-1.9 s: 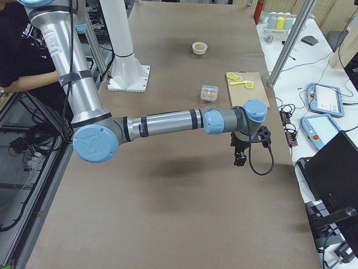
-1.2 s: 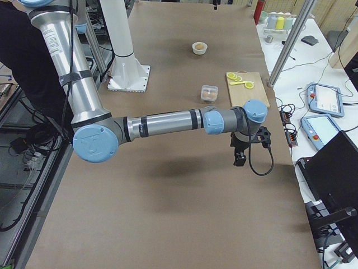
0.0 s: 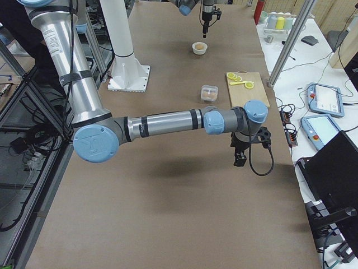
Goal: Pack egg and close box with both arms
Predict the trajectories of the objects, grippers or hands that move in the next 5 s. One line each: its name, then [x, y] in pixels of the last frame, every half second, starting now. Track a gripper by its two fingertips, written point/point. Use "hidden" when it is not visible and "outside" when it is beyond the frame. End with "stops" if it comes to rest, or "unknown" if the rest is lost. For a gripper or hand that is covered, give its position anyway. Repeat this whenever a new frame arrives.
robot's left gripper: [206, 31]/[204, 37] [204, 37]/[202, 42] [203, 40]/[201, 45] [201, 42]/[199, 46] [200, 42]/[198, 47] [200, 43]/[198, 48] [199, 44]/[196, 49] stops

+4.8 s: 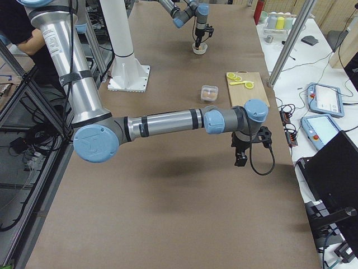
brown egg: [199, 47] [201, 44] [209, 41] [216, 47] [220, 56] [218, 68] [213, 76] [210, 81] [209, 85] [207, 90] hidden
robot's left gripper: [198, 47]/[197, 50] [201, 43]/[199, 46] [209, 41]/[208, 43] [217, 44]/[217, 46] [222, 57]/[221, 59] [219, 69]/[218, 71] [214, 76]/[213, 79] [210, 81]/[209, 84] [210, 81]/[209, 84] [211, 78]/[209, 83] [215, 68]/[212, 73]
robot's right gripper: [233, 148]/[237, 165] [233, 148]/[237, 165] [233, 149]/[236, 167] [232, 152]/[235, 169] [230, 154]/[233, 172] [230, 155]/[233, 173] [230, 156]/[232, 174] [230, 156]/[232, 174] [230, 156]/[232, 174] [231, 156]/[233, 173] [233, 147]/[236, 164]

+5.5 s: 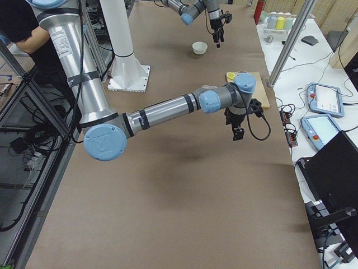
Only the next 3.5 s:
robot's left gripper: [222, 41]/[218, 46] [228, 19]/[223, 24] [228, 14]/[223, 19] [228, 14]/[223, 19] [228, 14]/[223, 19] [225, 7]/[221, 12] outside/[216, 4] outside/[211, 3]
robot's right gripper: [228, 125]/[235, 140] [217, 113]/[224, 122] [211, 107]/[214, 109] [207, 96]/[210, 99] [206, 88]/[211, 91] [219, 98]/[230, 107] [235, 121]/[244, 133] [237, 154]/[240, 171]

